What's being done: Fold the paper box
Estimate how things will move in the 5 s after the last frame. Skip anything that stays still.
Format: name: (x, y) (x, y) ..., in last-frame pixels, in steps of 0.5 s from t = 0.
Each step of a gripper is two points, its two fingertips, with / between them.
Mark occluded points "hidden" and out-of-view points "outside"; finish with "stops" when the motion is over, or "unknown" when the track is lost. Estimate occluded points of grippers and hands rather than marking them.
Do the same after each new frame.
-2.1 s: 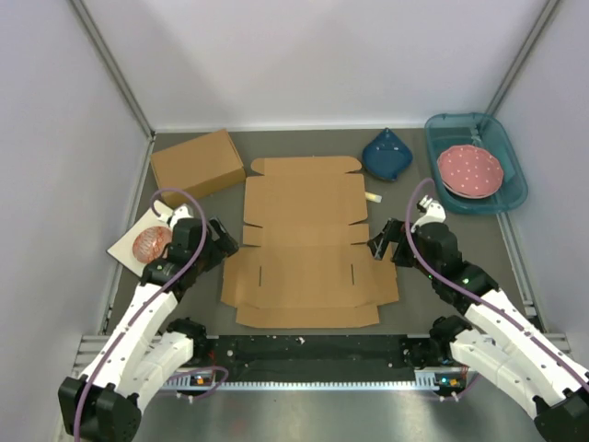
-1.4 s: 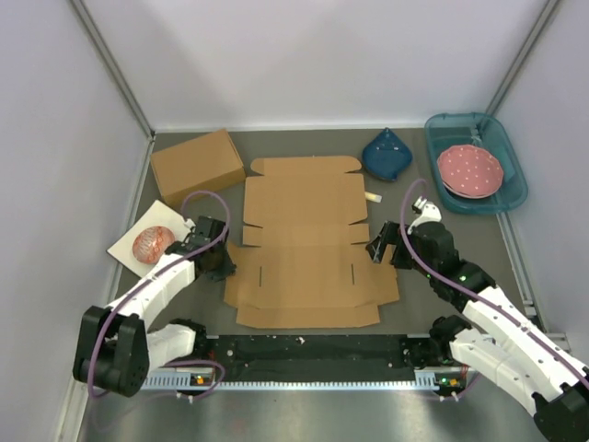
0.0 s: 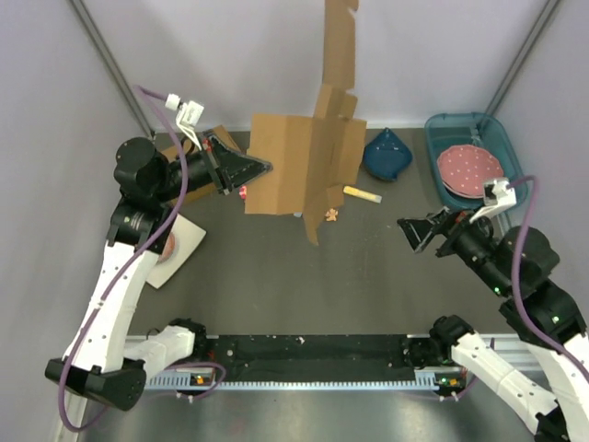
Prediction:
flat brown cardboard box blank: (318, 138) (374, 162) (406, 201) (396, 251) (396, 251) (399, 252) (389, 233) (360, 202) (355, 247) (352, 253) (352, 253)
robot's left gripper: (270, 164)/(270, 164) (310, 177)/(310, 177) (304, 167)/(305, 163) (284, 173)/(303, 164) (286, 268)/(307, 258) (313, 274)/(327, 265) (322, 244)/(322, 244) (291, 184)/(291, 184) (273, 178)/(281, 175) (253, 260)/(273, 248) (243, 284)/(262, 268)
robot's right gripper: (399, 217)/(427, 213) (407, 225)/(436, 221) (409, 230)/(440, 225) (405, 232)/(437, 228) (394, 233)/(426, 231) (392, 232)/(423, 231) (392, 231)/(422, 229) (390, 235)/(412, 220) (383, 243)/(405, 229) (372, 240)/(396, 231) (370, 241)/(394, 234)

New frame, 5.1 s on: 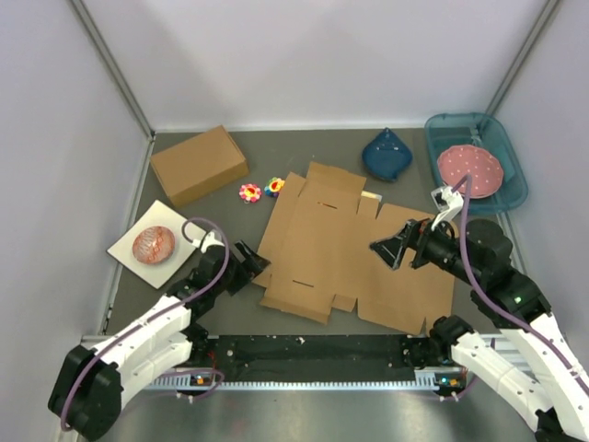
flat brown cardboard box blank: (352, 253) (347, 232) (335, 187) (348, 174) (359, 189) (352, 212) (348, 220) (345, 226) (342, 228) (355, 239) (354, 235)
robot's left gripper: (249, 277)/(267, 262) (271, 273)/(273, 271) (278, 188)/(278, 188) (297, 177)/(297, 177) (281, 152)/(281, 151) (271, 173)/(282, 162) (227, 213)/(246, 196) (248, 252)/(265, 235) (264, 253)/(278, 241) (277, 223)/(277, 223) (287, 208)/(287, 208)
robot's right gripper: (371, 242)/(395, 235) (372, 243)/(396, 235) (382, 230)/(407, 220) (401, 233)/(425, 219) (405, 239)/(429, 223) (392, 244)/(417, 231) (383, 245)/(408, 236) (380, 244)/(406, 235) (376, 245)/(402, 237) (378, 239)/(405, 231) (385, 229)/(411, 219)

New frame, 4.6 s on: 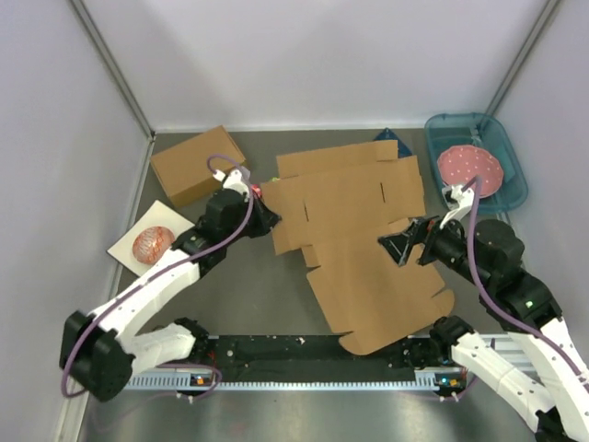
flat brown cardboard box blank: (358, 241) (354, 234) (351, 230) (350, 242) (297, 259) (317, 258) (337, 259) (335, 265) (333, 269) (332, 270) (319, 270)
robot's left gripper: (279, 217)/(279, 217) (283, 208)/(283, 208) (279, 178)/(279, 178) (283, 192)/(283, 192) (257, 196)/(257, 196) (262, 215)/(262, 215) (273, 214)/(273, 214) (277, 215)/(277, 215) stops
robot's right gripper: (379, 236)/(406, 227) (386, 230)/(411, 220) (392, 243)/(415, 228) (387, 251)/(411, 239) (380, 246)/(405, 238) (373, 241)/(399, 234) (361, 195)/(393, 187) (339, 176)/(368, 162) (326, 186)/(349, 170) (329, 180)/(334, 176) (327, 186)/(334, 181)

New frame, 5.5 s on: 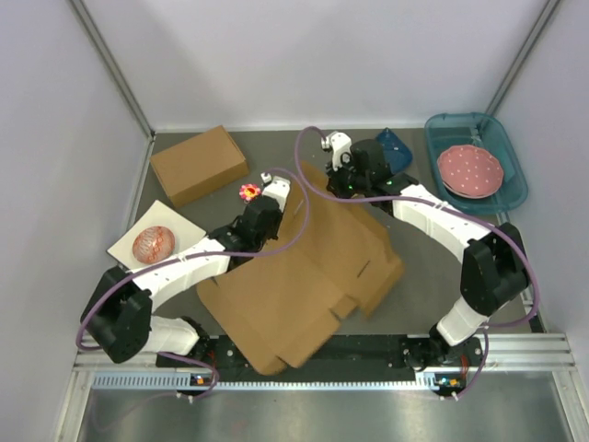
flat brown cardboard box blank: (303, 270) (306, 269) (311, 287) (314, 293) (317, 296) (318, 297) (317, 301) (313, 305) stops
robot's left gripper: (267, 216)/(274, 218) (250, 186)/(279, 191) (258, 162)/(282, 170) (279, 173)/(295, 186) (288, 190)/(298, 199) (294, 204)/(296, 206) (302, 216)/(302, 216) (313, 217)/(313, 217) (321, 218)/(322, 218) (320, 218)/(335, 223) (266, 226)/(285, 230)
robot's right gripper: (328, 187)/(328, 187) (330, 190)/(330, 190) (323, 203)/(323, 203) (323, 209)/(323, 209) (323, 210)/(323, 210) (325, 207)/(325, 207) (326, 213)/(326, 213) stops

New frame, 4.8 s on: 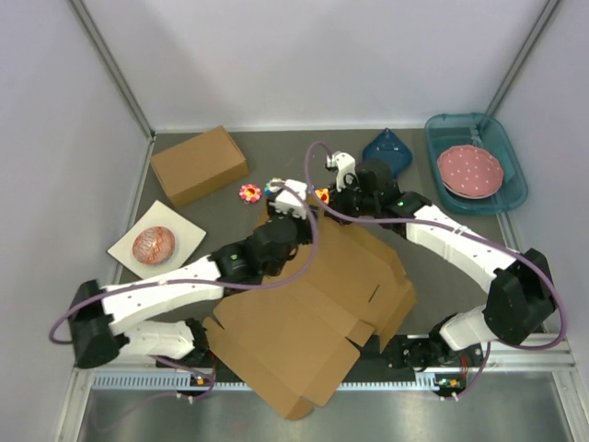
flat brown cardboard box blank: (309, 303) (309, 302) (309, 302) (309, 302) (313, 305) (315, 306) (314, 305) (328, 300) (333, 300) (334, 285) (336, 286)
robot's left gripper: (293, 206)/(315, 212) (259, 266)/(277, 269) (247, 266)/(269, 264) (262, 267)/(275, 266) (277, 263)/(279, 263) (283, 272)/(294, 278) (250, 231)/(275, 233) (225, 233)/(248, 226) (243, 231)/(268, 226) (250, 229)/(276, 225) (261, 218)/(287, 217)
robot's right gripper: (324, 213)/(324, 213) (325, 214)/(325, 214) (325, 214)/(325, 214) (325, 214)/(325, 214) (325, 215)/(325, 215) (327, 214)/(327, 214) (328, 217)/(328, 217) (329, 215)/(329, 215) (345, 215)/(345, 215) (348, 205)/(348, 205) (345, 217)/(345, 217)

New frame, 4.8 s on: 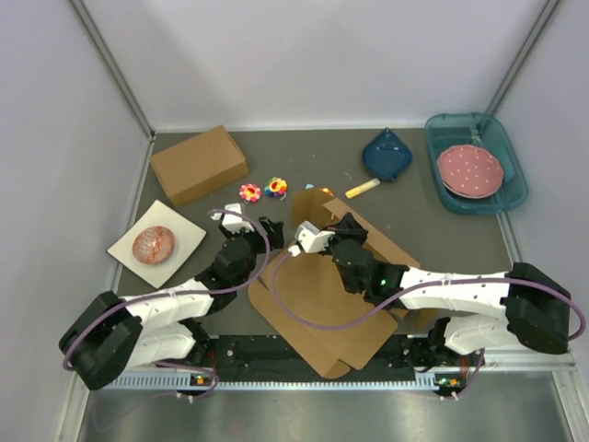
robot's left gripper: (255, 224)/(280, 221) (272, 215)/(297, 218) (280, 215)/(299, 218) (289, 222)/(292, 223) (298, 226)/(298, 226) (276, 217)/(296, 223) (285, 211)/(304, 218) (299, 213)/(301, 214) (301, 219)/(301, 219) (310, 234)/(310, 234) (318, 240)/(318, 240)

